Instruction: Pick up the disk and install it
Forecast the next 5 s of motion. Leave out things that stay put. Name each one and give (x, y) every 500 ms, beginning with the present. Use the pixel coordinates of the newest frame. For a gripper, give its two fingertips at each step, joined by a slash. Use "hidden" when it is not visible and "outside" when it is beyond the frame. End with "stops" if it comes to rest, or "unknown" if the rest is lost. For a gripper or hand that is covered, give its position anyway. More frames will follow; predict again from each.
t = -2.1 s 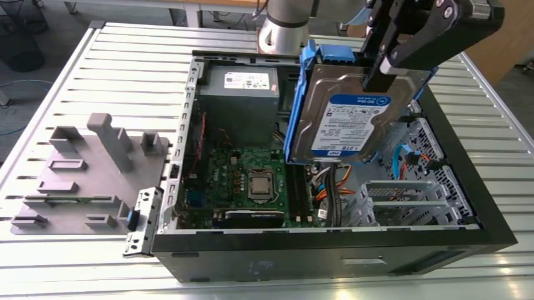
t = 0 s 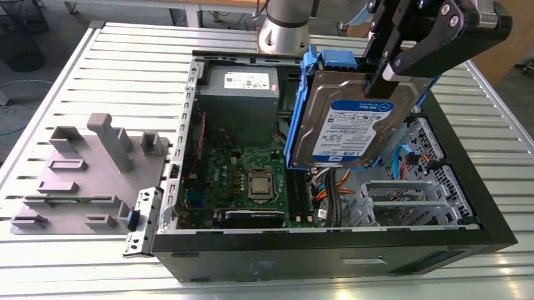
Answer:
hard disk in blue caddy: (352, 113) (352, 112) (351, 110) (351, 109) (350, 109) (352, 109) (358, 110) (367, 110) (371, 112) (371, 114) (373, 118)
black robot gripper: (377, 97)/(371, 82) (376, 97)/(370, 82) (375, 95)/(369, 80) (374, 94)/(368, 79) (374, 94)/(368, 79) (375, 94)/(370, 79) (384, 95)/(377, 80) (393, 95)/(386, 80) (398, 97)/(391, 82) (399, 99)/(392, 84) (401, 104)/(395, 88)

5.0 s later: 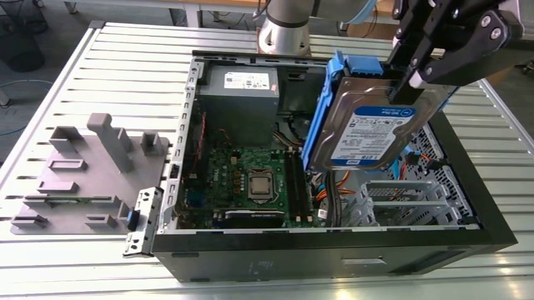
hard disk in blue caddy: (373, 118) (375, 123) (377, 127) (378, 127) (384, 128) (394, 128) (405, 129) (416, 130) (425, 130) (429, 132) (434, 133)
black robot gripper: (401, 104)/(395, 88) (404, 110)/(397, 95) (407, 115)/(399, 99) (408, 116)/(400, 100) (416, 117)/(408, 101) (427, 117)/(418, 102) (440, 118)/(431, 103) (454, 119)/(445, 104) (464, 121)/(455, 105) (469, 122)/(459, 107) (473, 124)/(463, 108)

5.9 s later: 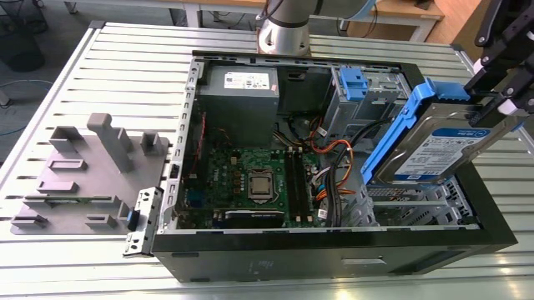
hard disk in blue caddy: (441, 135) (440, 137) (439, 140) (441, 141) (445, 142) (444, 147) (443, 149) stops
black robot gripper: (481, 127)/(471, 112) (479, 130)/(468, 114) (476, 133)/(466, 118) (479, 135)/(469, 120) (484, 137)/(474, 122) (482, 141)/(471, 126) (480, 144)/(470, 129) (479, 145)/(469, 131) stops

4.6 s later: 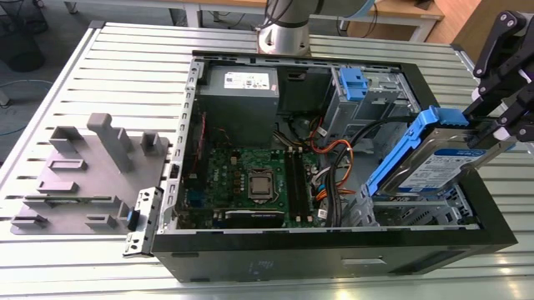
hard disk in blue caddy: (441, 152) (441, 152) (441, 152) (439, 155) (436, 158) (433, 161) (429, 164) (425, 168) (421, 172) (417, 175) (413, 178)
black robot gripper: (477, 148)/(467, 134) (478, 148)/(468, 134) (478, 148)/(468, 134) (474, 152)/(465, 138) (470, 155)/(461, 142) (466, 159)/(458, 145) (462, 163)/(453, 149) (456, 168)/(448, 154) (450, 172)/(443, 159) (445, 176)/(438, 162) (440, 179)/(433, 166)

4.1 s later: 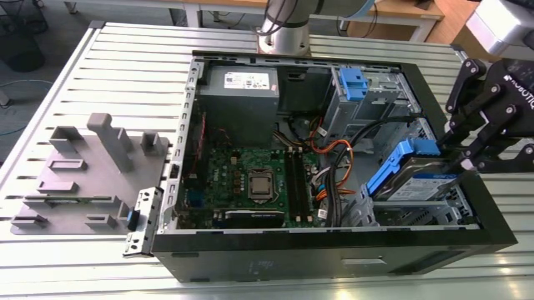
hard disk in blue caddy: (420, 173) (416, 176) (412, 179) (409, 182) (405, 186) (401, 189) (397, 193) (395, 195) (392, 197) (390, 199) (388, 201)
black robot gripper: (449, 173)/(441, 160) (444, 176)/(437, 163) (439, 180)/(432, 167) (435, 183)/(428, 171) (431, 187)/(424, 174) (426, 190)/(420, 177) (422, 193)/(416, 181) (420, 196)/(413, 183) (417, 198)/(411, 185) stops

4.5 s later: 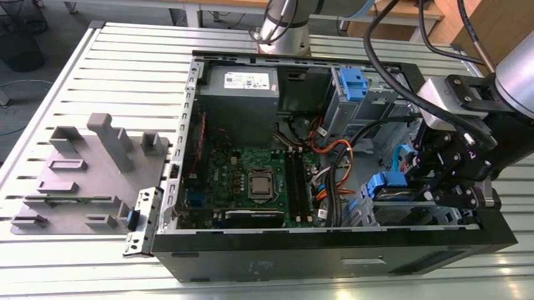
hard disk in blue caddy: (390, 199) (388, 201) (386, 204) (384, 206) stops

